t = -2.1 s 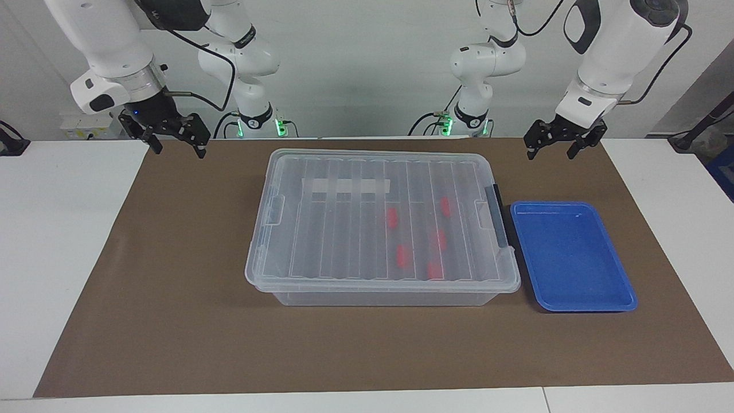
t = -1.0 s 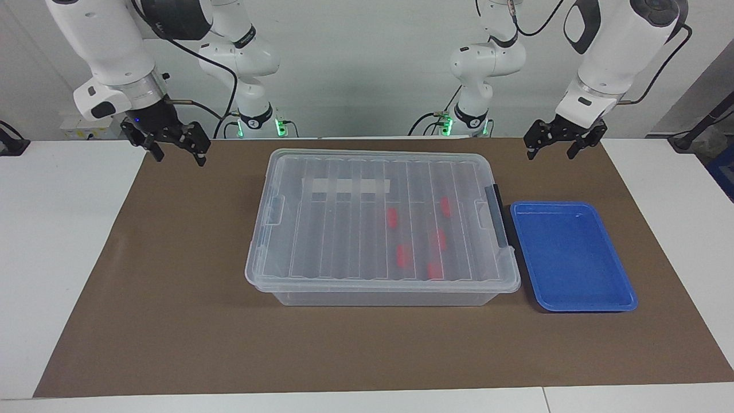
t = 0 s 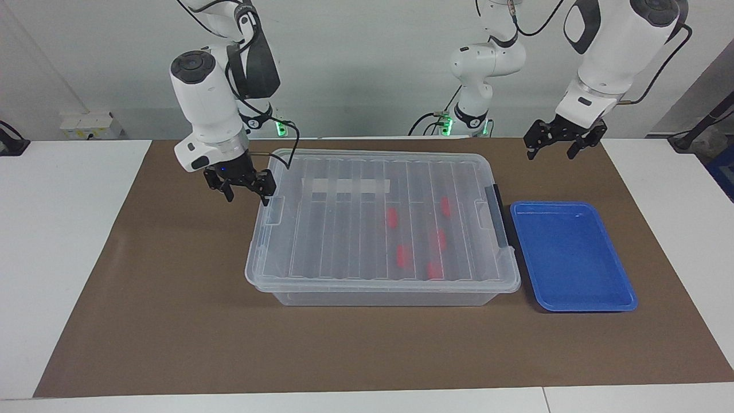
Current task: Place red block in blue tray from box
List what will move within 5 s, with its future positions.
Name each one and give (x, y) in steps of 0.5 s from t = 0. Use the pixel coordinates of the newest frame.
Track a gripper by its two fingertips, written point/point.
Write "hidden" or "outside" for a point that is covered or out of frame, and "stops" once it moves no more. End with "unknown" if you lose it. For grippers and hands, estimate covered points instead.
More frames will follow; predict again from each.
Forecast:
clear plastic lid: (381, 218) (381, 218) (377, 218) (355, 218) (322, 218) (297, 218) (288, 218) stops
robot's left gripper: (533, 157)/(570, 155) (533, 157)/(570, 155) (533, 157)/(570, 155) (533, 157)/(570, 155) (533, 157)/(570, 155) (532, 156)/(569, 155) (525, 159)/(561, 155) (483, 170)/(518, 165) (444, 219)/(473, 209) (435, 238)/(463, 228) (425, 245)/(452, 235)
robot's right gripper: (232, 200)/(265, 203) (239, 201)/(271, 204) (238, 202)/(271, 204) (208, 207)/(241, 207) (180, 210)/(215, 206) (151, 210)/(186, 206) (146, 210)/(183, 205) (151, 198)/(189, 196) (152, 176)/(192, 180) (160, 168)/(200, 174) (160, 166)/(201, 171)

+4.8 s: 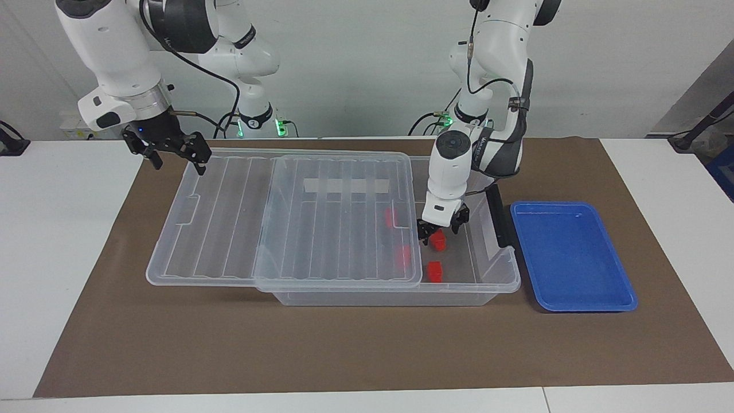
clear plastic lid: (288, 218) (288, 218) (288, 218) (288, 218) (288, 218) (288, 218) (288, 218) (288, 218) (288, 218) (300, 218) (331, 218)
red block: (438, 240) (438, 240) (441, 239) (455, 230) (485, 207) (550, 188) (593, 207) (587, 229) (576, 248) (568, 251) (568, 251)
robot's left gripper: (426, 245)/(453, 234) (426, 245)/(452, 236) (433, 244)/(444, 241) (442, 241)/(452, 238) (472, 210)/(484, 205) (537, 186)/(550, 183) (591, 205)/(604, 205) (577, 232)/(590, 233) (567, 250)/(578, 251) (562, 253)/(573, 253) (561, 253)/(572, 253)
robot's right gripper: (161, 167)/(201, 172) (161, 164)/(201, 169) (159, 162)/(199, 168) (159, 162)/(199, 167) (158, 162)/(198, 167) (153, 177)/(183, 182) (157, 202)/(158, 202) (152, 207)/(152, 207) (158, 208)/(158, 208) (176, 211)/(176, 211) (207, 211)/(207, 211)

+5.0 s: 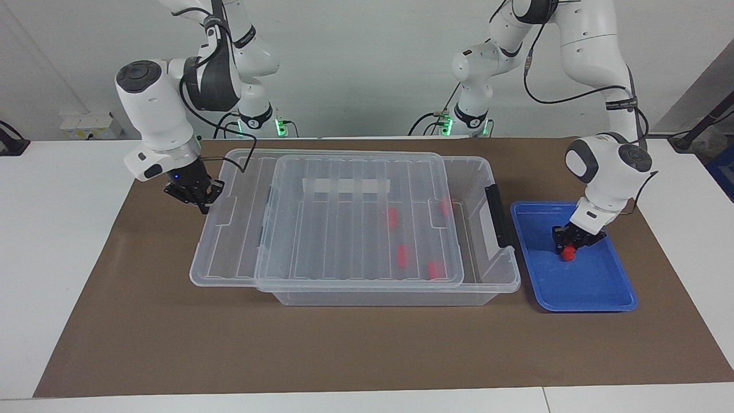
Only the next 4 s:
clear plastic lid: (329, 218) (368, 217) (380, 219) (386, 221) stops
robot's left gripper: (561, 253)/(572, 253) (561, 252)/(572, 252) (560, 252)/(571, 252) (561, 235)/(594, 235) (565, 192)/(603, 193) (539, 189)/(578, 192) (539, 155)/(579, 157) (541, 142)/(582, 144) (540, 142)/(581, 144)
robot's right gripper: (205, 211)/(205, 211) (243, 208)/(244, 208) (258, 205)/(259, 205) (225, 195)/(230, 195) (168, 170)/(203, 173) (149, 154)/(192, 158) (146, 150)/(188, 155) (150, 147)/(192, 151) (151, 146)/(193, 150)

